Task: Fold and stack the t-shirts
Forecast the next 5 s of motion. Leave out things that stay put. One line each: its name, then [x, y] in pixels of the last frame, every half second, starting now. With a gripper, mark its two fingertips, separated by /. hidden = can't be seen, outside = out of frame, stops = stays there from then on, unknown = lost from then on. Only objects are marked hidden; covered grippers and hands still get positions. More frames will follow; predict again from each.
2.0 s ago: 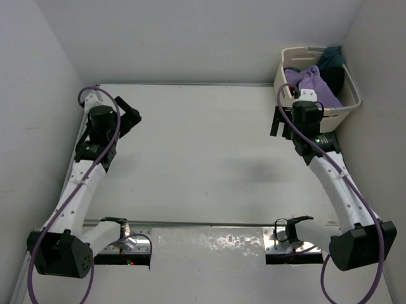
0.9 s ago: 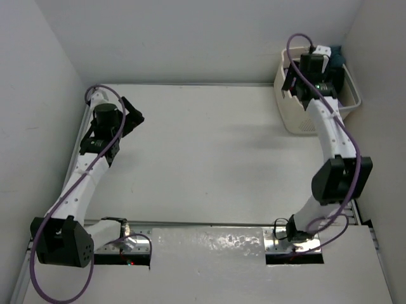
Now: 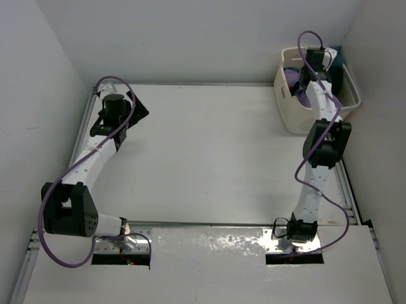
purple t-shirt: [313, 87] [312, 73] [307, 46] [270, 52] [186, 88] [155, 116] [171, 139] [180, 151] [189, 154] [202, 170] [206, 177]
black garment: [327, 80] [317, 80] [299, 81] [294, 85] [293, 82] stops
robot's left gripper: [125, 120]/[145, 108] [127, 117]/[146, 105] [125, 111]/[145, 100] [122, 109]/[142, 97] [118, 110]/[138, 97] [101, 131]/[120, 113] [128, 167]/[147, 153] [139, 173]/[156, 160] [150, 163]/[169, 154] [164, 184]/[183, 178] [128, 144]/[146, 130]
robot's right gripper: [311, 85]/[312, 86] [317, 58]/[318, 58] outside outside outside [229, 79]/[233, 78] [245, 135]/[268, 133] [233, 152]/[253, 146] [227, 153]/[246, 149] [249, 192]/[269, 192] [251, 157]/[275, 157]

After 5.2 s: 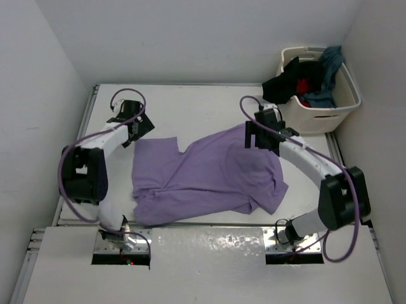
purple t-shirt: [206, 177] [206, 177] [206, 177] [206, 177] [206, 177] [206, 177] [206, 177] [207, 169] [203, 155] [188, 130] [206, 151]
robot's left gripper: [130, 142]/[148, 129] [130, 144]/[145, 135] [134, 141]/[143, 135] [134, 143]/[141, 140] [141, 139]/[142, 139] [140, 144]/[141, 144] [141, 142]/[142, 142] [141, 133]/[142, 133] [122, 96]/[123, 96] [35, 67]/[37, 67] outside
robot's right gripper: [251, 143]/[274, 143] [253, 136]/[274, 136] [255, 131]/[277, 132] [255, 127]/[276, 128] [256, 126]/[277, 127] [248, 117]/[267, 119] [251, 121]/[260, 122] [257, 125]/[257, 126] [288, 86]/[289, 86] [351, 70]/[352, 70] outside

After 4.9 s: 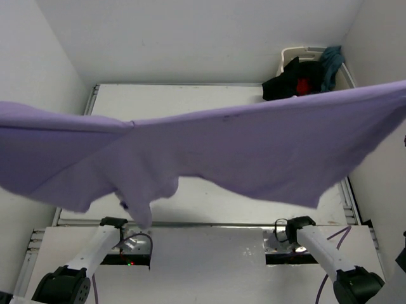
purple t-shirt: [206, 149] [203, 159] [201, 169] [197, 156] [197, 159] [198, 164] [198, 168] [198, 164] [200, 150] [199, 152] [199, 162]
robot's left gripper: outside [56, 23]/[57, 23] [139, 84]/[140, 84] [145, 78]/[146, 78] [139, 102]/[140, 102] [142, 141]/[142, 140] [139, 155]/[139, 155] [132, 136]/[133, 136] [124, 84]/[125, 84] [127, 104]/[128, 104] [129, 144]/[129, 144]
robot's right gripper: outside [322, 76]/[323, 76] [261, 110]/[262, 110] [258, 94]/[258, 94] [261, 102]/[261, 102] [270, 107]/[270, 107] [273, 120]/[273, 120] [270, 107]/[270, 107] [264, 81]/[265, 81] [265, 99]/[266, 99] [272, 114]/[272, 114]

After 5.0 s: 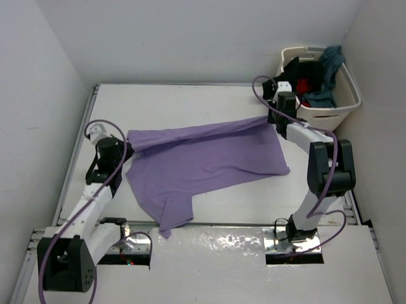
purple t-shirt: [199, 163] [199, 164] [199, 164] [199, 164] [199, 164] [196, 158] [196, 144] [197, 139] stops
robot's left gripper: [129, 144]/[129, 144] [135, 178]/[151, 164] [152, 142]/[170, 133] [160, 147]/[178, 140] [164, 155]/[184, 150] [151, 139]/[170, 132] [156, 118]/[174, 112] [158, 118]/[174, 114] [161, 117]/[172, 115] [166, 120]/[167, 120] [168, 122]/[169, 121]
robot's right gripper: [272, 114]/[272, 114] [263, 134]/[283, 135] [245, 133]/[265, 131] [245, 138]/[264, 137] [246, 139]/[265, 139] [246, 138]/[265, 138] [244, 127]/[263, 127] [246, 131]/[265, 130] [247, 134]/[266, 132] stops

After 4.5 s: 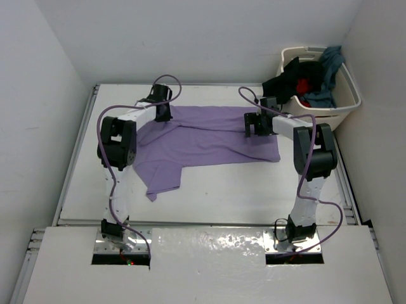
purple t-shirt: [197, 139] [197, 139] [197, 139] [197, 139] [197, 139] [197, 139] [197, 139] [197, 139] [197, 138] [199, 136] [201, 132]
robot's left gripper: [166, 120]/[167, 120] [169, 122]/[170, 122] [172, 137]/[174, 137] [166, 137]/[188, 135] [145, 172]/[167, 163] [145, 208]/[159, 197] [153, 197]/[153, 196] [149, 185]/[150, 185] [146, 178]/[147, 178] [146, 169]/[147, 168] [149, 132]/[150, 132]
robot's right gripper: [248, 135]/[267, 134] [248, 136]/[267, 134] [248, 136]/[267, 135] [248, 136]/[267, 135] [258, 127]/[280, 127] [262, 148]/[284, 149] [266, 154]/[288, 156] [265, 162]/[282, 165] [271, 158]/[282, 161] [273, 157]/[274, 157] [274, 141]/[275, 141]

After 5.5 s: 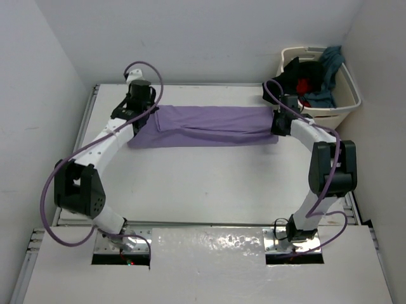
purple t-shirt: [202, 126] [203, 124] [203, 123] [203, 123] [203, 123] [203, 123] [203, 125] [206, 135] [209, 151] stops
robot's left gripper: [149, 103]/[150, 103] [154, 91]/[155, 91] [144, 94]/[163, 91] [153, 109]/[173, 104] [166, 114]/[184, 110] [167, 120]/[185, 115] [161, 120]/[179, 114] [181, 100]/[197, 95] [210, 107]/[224, 104] [205, 102]/[221, 101] [214, 107]/[226, 108]
robot's right gripper: [275, 133]/[275, 133] [275, 124]/[275, 124] [264, 120]/[278, 122] [247, 123]/[267, 124] [245, 129]/[264, 129] [245, 129]/[264, 130] [248, 132]/[267, 133] [205, 194]/[222, 184] [182, 223]/[192, 206] [203, 163]/[221, 151] [246, 145]/[268, 145]

